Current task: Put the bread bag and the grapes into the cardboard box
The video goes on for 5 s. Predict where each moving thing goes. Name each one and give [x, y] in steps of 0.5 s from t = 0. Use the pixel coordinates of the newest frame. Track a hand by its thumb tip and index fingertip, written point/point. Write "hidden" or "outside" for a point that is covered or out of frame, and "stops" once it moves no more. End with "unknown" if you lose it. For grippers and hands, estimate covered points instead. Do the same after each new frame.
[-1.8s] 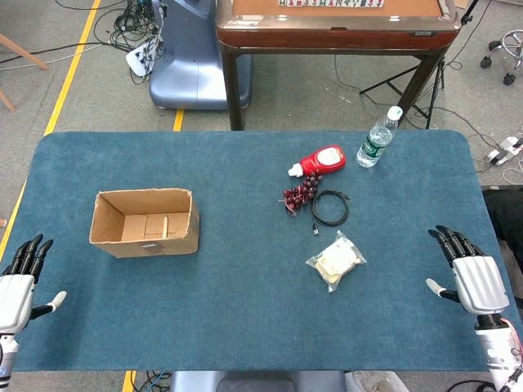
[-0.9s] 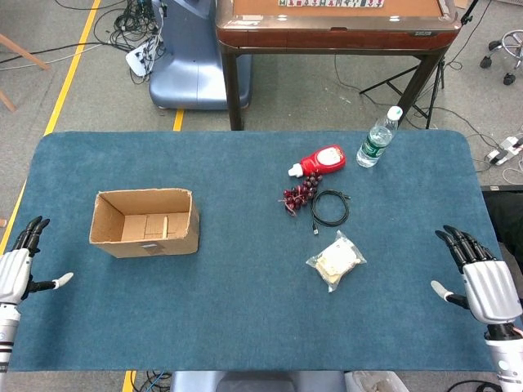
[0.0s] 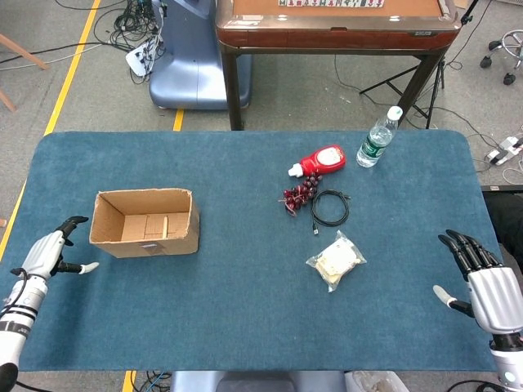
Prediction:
open cardboard box: [145, 222] [166, 222] [197, 221] [228, 224] [253, 225] [269, 228] [275, 229] stops
left robot hand: [98, 264]/[88, 219] [126, 265]/[116, 217] [152, 264]/[148, 216] [178, 267]/[179, 219] [199, 269]/[204, 220] [210, 271]/[219, 225] [182, 267]/[189, 219] [122, 287]/[125, 236] [86, 309]/[83, 257] [75, 314]/[69, 261] [70, 313]/[62, 260]
right robot hand: [434, 287]/[439, 236] [432, 287]/[436, 237] [435, 287]/[438, 238] [441, 287]/[447, 238] [450, 287]/[460, 236] [453, 286]/[462, 236] [449, 285]/[456, 236] [433, 281]/[434, 233] [410, 273]/[401, 227] [384, 268]/[366, 226] [358, 268]/[335, 230]

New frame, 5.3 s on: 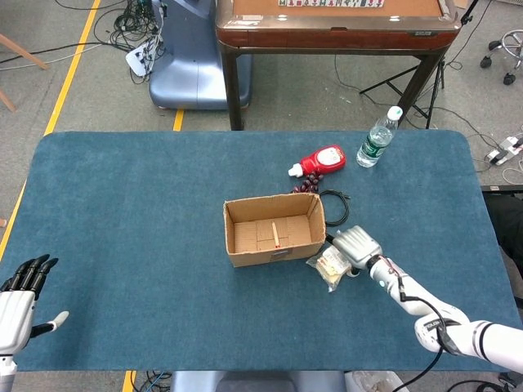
clear bag of bread: [336, 261] [334, 265] [341, 257] [333, 238] [299, 213] [263, 215] [258, 227] stops
right robot hand: [347, 273]/[326, 236] [345, 278]/[326, 247] [353, 271]/[334, 238] [348, 254]/[329, 217] [313, 230]/[296, 191] [280, 226]/[258, 183] [290, 224]/[261, 171] [333, 205]/[317, 158] [365, 214]/[357, 186] [367, 224]/[360, 203] [350, 227]/[343, 211]

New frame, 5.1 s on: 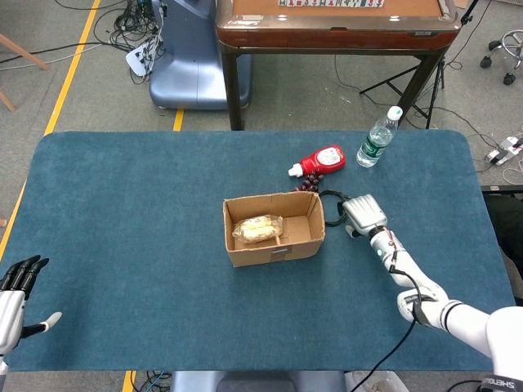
coiled black cable: [330, 209] [330, 209] [331, 209] [334, 209] [339, 203] [348, 181] [333, 178] [308, 195] [290, 220] [278, 244] [276, 244]
right robot hand: [346, 227]/[340, 212] [338, 229]/[332, 216] [343, 228]/[337, 219] [344, 226]/[340, 218] [347, 219]/[344, 210] [355, 196]/[355, 186] [341, 195]/[341, 184] [319, 211]/[318, 201] [303, 231]/[298, 215] [300, 244]/[280, 198] [332, 203]/[319, 161]

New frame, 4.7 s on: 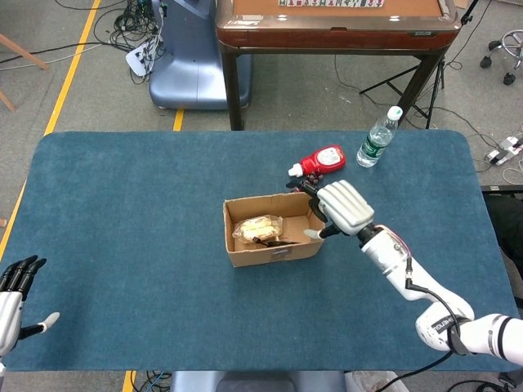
bunch of dark red grapes: [306, 189] [306, 189] [306, 189] [306, 189] [306, 189] [300, 194] [303, 195] [302, 188] [297, 178] [286, 174] [284, 189]
left robot hand: [59, 314]/[46, 260] [59, 314]/[47, 260] [57, 314]/[42, 260] [51, 314]/[34, 260] [41, 312]/[21, 259] [39, 313]/[19, 260] [40, 314]/[20, 261] [42, 314]/[22, 261] [43, 314]/[25, 261] [45, 314]/[28, 261] [49, 315]/[32, 261]
right robot hand: [305, 232]/[287, 185] [346, 188]/[336, 149] [352, 186]/[340, 150] [337, 193]/[323, 163] [318, 197]/[302, 174] [305, 201]/[291, 180] [308, 200]/[297, 186] [306, 192]/[293, 177] [302, 183]/[289, 164] [293, 179]/[278, 154] [294, 196]/[277, 166]

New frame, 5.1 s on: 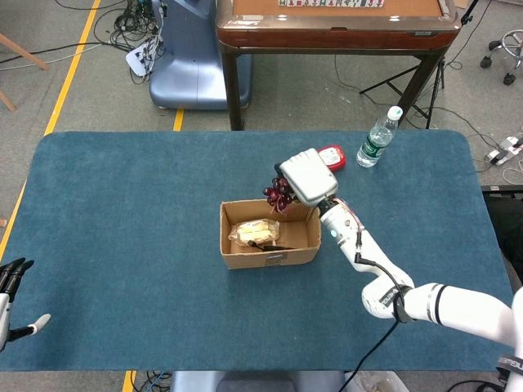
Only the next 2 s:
bunch of dark red grapes: [284, 193] [285, 216] [266, 236] [265, 242] [265, 243]
right robot hand: [294, 200]/[276, 170] [293, 225]/[280, 194] [282, 237]/[268, 203] [293, 237]/[283, 211] [356, 260]/[349, 237]

